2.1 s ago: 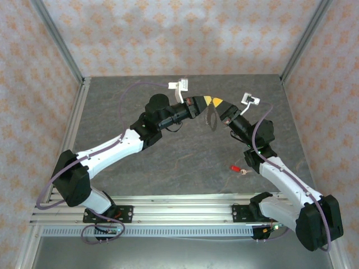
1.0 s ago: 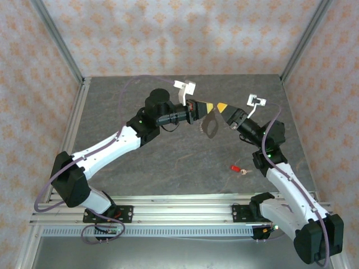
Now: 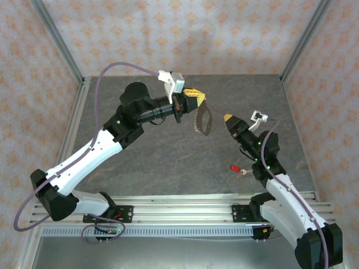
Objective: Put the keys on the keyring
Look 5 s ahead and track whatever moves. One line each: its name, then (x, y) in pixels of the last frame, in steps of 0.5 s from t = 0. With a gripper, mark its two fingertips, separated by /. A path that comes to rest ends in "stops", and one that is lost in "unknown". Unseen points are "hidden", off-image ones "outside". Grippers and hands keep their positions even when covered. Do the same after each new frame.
keyring with metal plate: (203, 117) (199, 117) (200, 115) (201, 111) (201, 107) (203, 110) (208, 104) (206, 102) (206, 101) (209, 101) (210, 100)
robot's left gripper: (203, 94)/(203, 94) (202, 96)/(202, 96) (201, 96)/(201, 97) (205, 92)/(205, 92) (203, 83)/(203, 83) (205, 86)/(205, 86) (207, 83)/(207, 83) (209, 80)/(209, 80) stops
robot's right gripper: (226, 115)/(227, 117) (227, 118)/(228, 119) (227, 118)/(228, 119) (225, 111)/(226, 112) (223, 111)/(224, 112) (227, 95)/(228, 95) (230, 87)/(230, 87) (221, 87)/(220, 86) (218, 85)/(217, 85) (216, 84)/(215, 84) (216, 83)/(216, 83)

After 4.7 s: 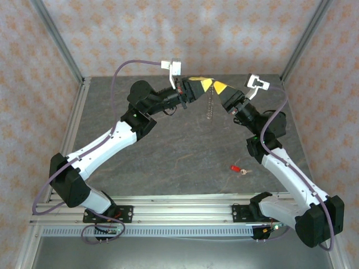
keyring with metal plate: (210, 101) (209, 99) (209, 98) (211, 100) (212, 99) (211, 102) (200, 117) (192, 129) stops
robot's left gripper: (210, 80)/(210, 80) (211, 78)/(212, 78) (211, 79)/(212, 79) (211, 78)/(212, 79) (213, 79)/(214, 79) (214, 82)/(214, 82) (196, 98)/(196, 99) (190, 116)/(190, 116) stops
robot's right gripper: (215, 83)/(215, 83) (217, 81)/(217, 81) (219, 79)/(219, 79) (219, 79)/(219, 79) (219, 80)/(219, 80) (223, 81)/(223, 81) (232, 109)/(236, 114) (238, 158)/(242, 163) (241, 164)/(244, 169) (235, 162)/(238, 165) (213, 144)/(216, 147)

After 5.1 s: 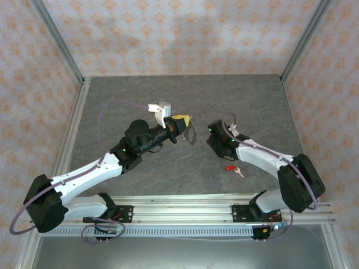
key with red tag: (234, 170) (234, 170) (230, 169) (226, 166) (226, 165) (225, 165) (224, 165) stops
robot's right gripper: (212, 140)/(215, 144) (234, 157)/(240, 164) (235, 163)/(240, 170) (212, 148)/(217, 153) (228, 149)/(233, 155) (225, 157)/(231, 162) (224, 159)/(229, 162) (221, 158)/(224, 160) (220, 158)/(225, 160) (223, 159)/(228, 161) (220, 161)/(225, 162)

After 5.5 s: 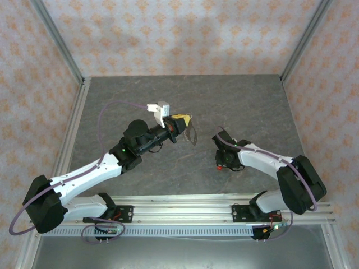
key with red tag: (222, 166) (224, 166) (222, 156) (217, 137) (214, 151) (213, 156) (213, 156) (213, 156) (214, 151) (215, 130) (214, 116)
robot's left gripper: (188, 116)/(188, 116) (188, 116)/(188, 116) (188, 116)/(188, 116) (189, 112)/(189, 112) (189, 112)/(189, 112) (189, 112)/(189, 112) (189, 112)/(189, 112) (189, 112)/(189, 112) (189, 112)/(189, 112) (189, 112)/(189, 112) (191, 109)/(192, 109)
robot's right gripper: (222, 162)/(226, 162) (224, 162)/(225, 162) (225, 153)/(225, 153) (222, 134)/(222, 134) (218, 153)/(218, 153) (216, 151)/(219, 152) (215, 152)/(218, 153) (216, 152)/(218, 153) (218, 151)/(218, 151) (219, 126)/(219, 126) (220, 108)/(220, 108)

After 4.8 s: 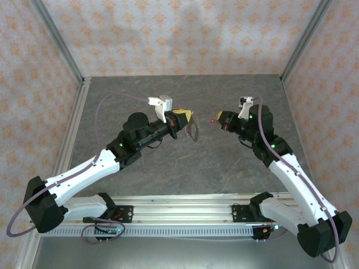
keyring with metal plate: (192, 127) (197, 126) (198, 122) (199, 119) (203, 118) (206, 120) (205, 121) (204, 120) (204, 120) (203, 116) (203, 109)
key with red tag: (215, 119) (214, 111) (214, 111) (215, 112) (213, 113) (212, 109) (209, 109) (208, 108) (208, 108) (208, 105) (208, 100)
robot's left gripper: (189, 112)/(189, 112) (194, 109)/(195, 109) (199, 107)/(199, 108) (198, 102)/(198, 102) (202, 100)/(202, 100) (204, 103)/(204, 103) (205, 104)/(205, 104) (205, 104)/(205, 104) (205, 103)/(205, 103) (204, 98)/(204, 98) (202, 92)/(203, 92)
robot's right gripper: (220, 114)/(220, 114) (220, 103)/(220, 103) (217, 103)/(217, 103) (218, 106)/(218, 106) (219, 105)/(219, 105) (216, 102)/(216, 102) (211, 102)/(211, 102) (212, 101)/(212, 101) (210, 102)/(210, 102) (210, 101)/(210, 101) (211, 95)/(211, 95)

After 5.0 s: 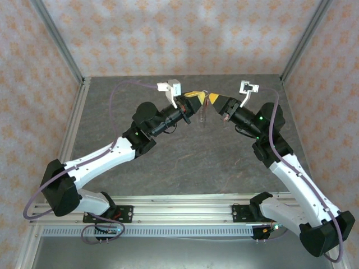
keyring with metal plate: (203, 109) (198, 100) (197, 100) (197, 101) (198, 101) (197, 99) (199, 102) (198, 103) (198, 103) (196, 102) (194, 101)
key with red tag: (208, 100) (201, 94) (200, 93) (202, 94) (202, 94) (201, 94) (200, 94) (198, 96) (199, 95) stops
robot's left gripper: (202, 92)/(202, 92) (195, 86)/(195, 86) (193, 83)/(193, 83) (195, 84)/(195, 84) (195, 84)/(195, 84) (196, 84)/(196, 84) (195, 84)/(195, 84) (194, 83)/(194, 83) stops
robot's right gripper: (211, 95)/(211, 95) (207, 94)/(207, 94) (206, 93)/(208, 93) (209, 85)/(211, 87) (206, 81)/(206, 83) (204, 82)/(204, 83) (202, 86)/(202, 86) (200, 87)/(200, 87) (207, 98)/(207, 100) (215, 83)/(216, 85) (204, 79)/(204, 80)

